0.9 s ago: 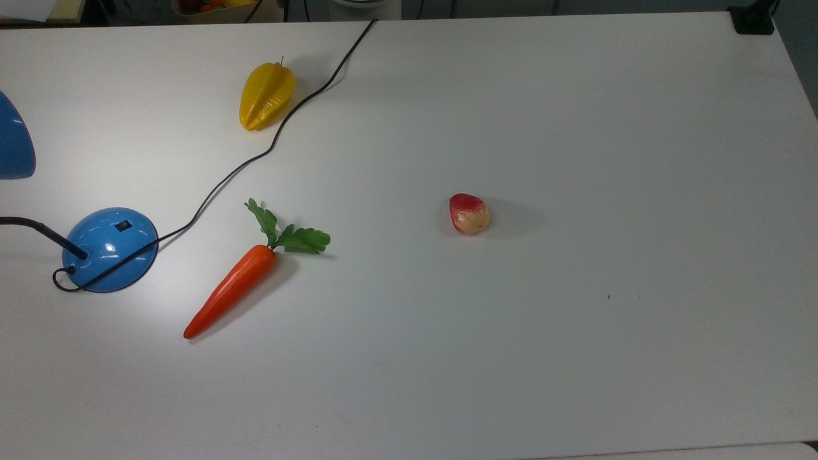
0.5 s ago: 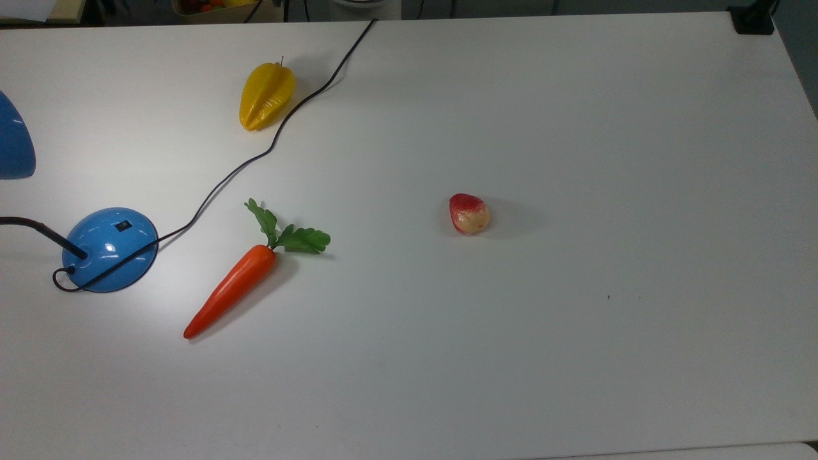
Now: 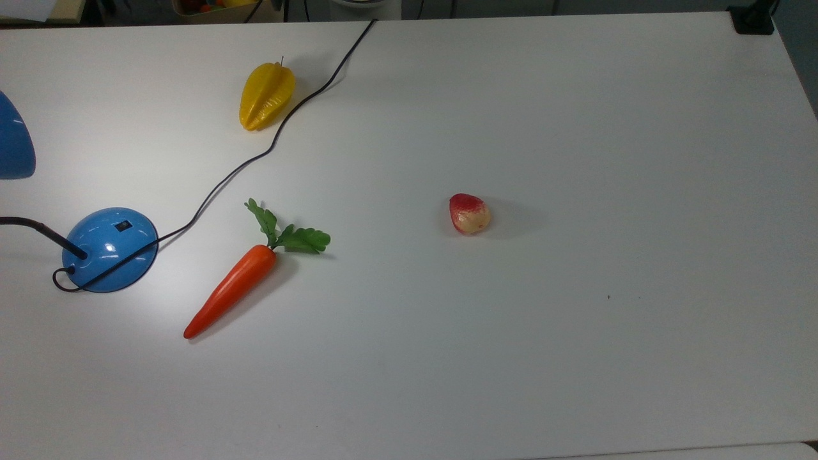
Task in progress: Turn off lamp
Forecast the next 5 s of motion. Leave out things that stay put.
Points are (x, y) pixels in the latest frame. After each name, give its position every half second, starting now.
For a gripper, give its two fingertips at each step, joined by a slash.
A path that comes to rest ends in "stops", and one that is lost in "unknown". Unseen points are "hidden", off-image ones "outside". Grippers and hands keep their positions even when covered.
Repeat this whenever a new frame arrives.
gripper: (214, 1)/(274, 5) (246, 15)/(249, 16) (194, 60)/(195, 60) (158, 116)/(159, 116) (141, 174)/(142, 175) (119, 207)/(119, 207) (112, 222)/(112, 222) (119, 223)/(119, 223) (124, 220)/(125, 220) (141, 210)/(141, 210) (170, 177)/(173, 180)

